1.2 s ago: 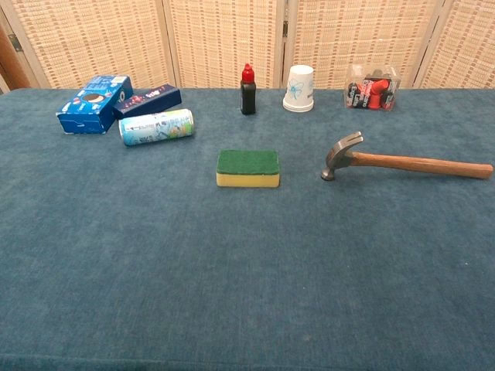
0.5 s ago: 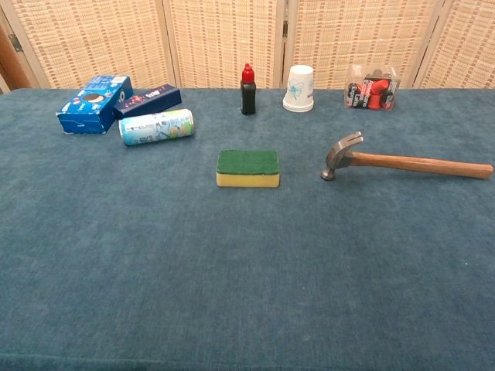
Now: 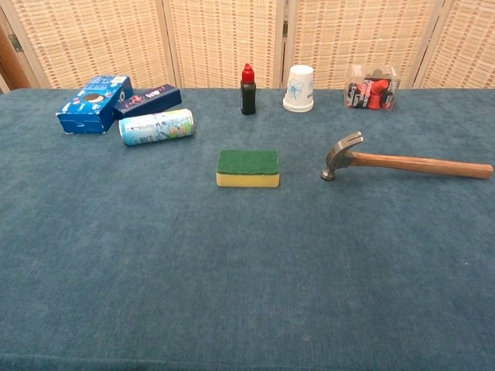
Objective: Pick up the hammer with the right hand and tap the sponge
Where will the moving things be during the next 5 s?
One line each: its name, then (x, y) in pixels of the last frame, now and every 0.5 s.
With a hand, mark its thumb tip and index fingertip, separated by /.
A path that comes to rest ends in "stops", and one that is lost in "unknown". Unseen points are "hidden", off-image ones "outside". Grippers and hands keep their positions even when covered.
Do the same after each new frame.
claw hammer with wooden handle: (398, 162) (398, 162) (398, 162) (398, 162) (398, 162) (398, 162) (398, 162) (401, 154) (402, 148) (385, 142) (353, 137)
five-fingered robot hand: outside (447, 167)/(414, 114) (387, 166)/(368, 135) (374, 174)/(358, 149) (368, 169)/(358, 152) (367, 166)/(359, 152) (367, 165)/(358, 152) (377, 160)/(369, 156) (385, 156)/(375, 158) (361, 148)/(351, 152) (321, 140)/(312, 145)

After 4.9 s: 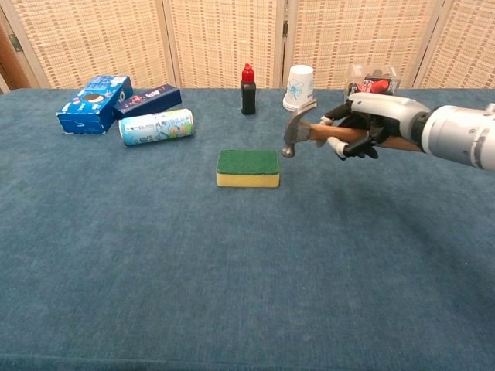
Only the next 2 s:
claw hammer with wooden handle: (360, 136) (326, 139) (327, 136) (353, 125) (368, 150)
five-fingered robot hand: (329, 139)/(319, 145) (292, 142)/(284, 147) (293, 137)/(285, 143) (317, 126)/(308, 131) (334, 138)/(326, 108)

